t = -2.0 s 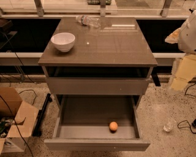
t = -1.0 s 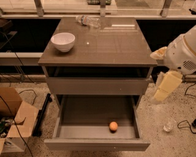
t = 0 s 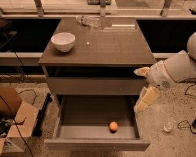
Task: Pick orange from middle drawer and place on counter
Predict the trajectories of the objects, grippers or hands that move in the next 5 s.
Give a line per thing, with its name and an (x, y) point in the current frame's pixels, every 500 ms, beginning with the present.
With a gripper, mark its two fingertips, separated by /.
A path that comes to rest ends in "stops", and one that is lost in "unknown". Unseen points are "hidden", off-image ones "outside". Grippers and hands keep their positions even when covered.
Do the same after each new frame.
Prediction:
robot gripper: (134, 72)/(136, 111) (132, 79)/(130, 115) (129, 86)/(125, 119) (127, 93)/(120, 123) (126, 97)/(118, 126) (125, 100)/(117, 127) (125, 101)/(114, 127) (123, 104)/(112, 127) (120, 108)/(110, 128) (118, 111)/(108, 129) (116, 115)/(107, 131)

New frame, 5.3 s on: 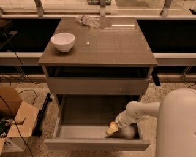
orange: (113, 126) (113, 126) (112, 125) (114, 120) (116, 114) (123, 108) (130, 98) (133, 81) (135, 58) (128, 46) (121, 39)
robot gripper: (116, 117)/(107, 133) (115, 120)/(108, 131) (113, 123)/(109, 129) (115, 116)/(111, 123) (117, 109)/(112, 118) (123, 102)/(119, 113) (130, 92)/(125, 104) (133, 74)/(129, 87) (134, 51)/(130, 64) (128, 39)/(123, 51) (122, 34)/(117, 44)

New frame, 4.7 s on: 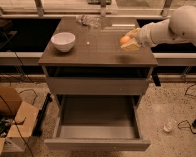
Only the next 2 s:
orange: (126, 42) (119, 38) (115, 39) (114, 42) (111, 47)
robot gripper: (126, 35)/(121, 47) (120, 33)/(115, 43) (116, 34)/(111, 44) (117, 33)/(110, 47) (122, 28)/(109, 53)

